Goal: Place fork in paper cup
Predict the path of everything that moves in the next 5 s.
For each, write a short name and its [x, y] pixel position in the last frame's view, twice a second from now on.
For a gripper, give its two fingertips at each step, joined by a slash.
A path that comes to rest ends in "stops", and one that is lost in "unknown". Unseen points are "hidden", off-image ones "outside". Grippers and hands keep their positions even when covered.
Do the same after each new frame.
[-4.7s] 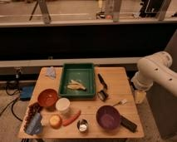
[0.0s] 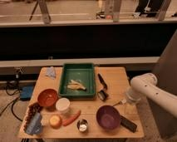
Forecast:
metal fork: [119, 104] [119, 104] [119, 104] [119, 104] [119, 104] [119, 104] [119, 104] [118, 103] [116, 102] [114, 100] [112, 99]
robot's right gripper: [125, 113]/[122, 95] [124, 114]/[122, 96] [123, 114]/[120, 97] [120, 115]/[115, 98] [119, 114]/[114, 97] [117, 110]/[114, 102] [116, 106]/[115, 105] [117, 110]/[114, 102] [116, 107]/[116, 105] [116, 103]/[116, 102] [113, 99]/[113, 98]

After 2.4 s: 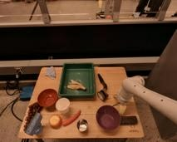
metal fork: [119, 104] [119, 104] [118, 103] [116, 102] [115, 100] [113, 99] [110, 98] [104, 96] [98, 95] [91, 94] [85, 93]
robot's right gripper: [117, 112]/[113, 101] [116, 106]/[115, 105] [116, 109]/[115, 103] [117, 108]/[115, 104] [116, 103]/[116, 102] [115, 100]/[114, 99] [111, 98]/[111, 97] [107, 96]/[106, 95] [100, 93]/[100, 92] [94, 91]/[94, 90] [88, 90]/[87, 89]

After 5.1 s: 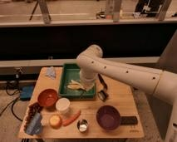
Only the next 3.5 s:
metal fork: [84, 92] [80, 93] [76, 93] [72, 95] [65, 97] [63, 101] [64, 102] [64, 103]
robot's right gripper: [86, 90]/[85, 89] [81, 91]/[80, 90] [78, 93]/[77, 92] [74, 92]/[73, 91] [65, 94]/[64, 93] [64, 97]/[62, 97] [64, 100]/[62, 99] [69, 103]/[58, 98]

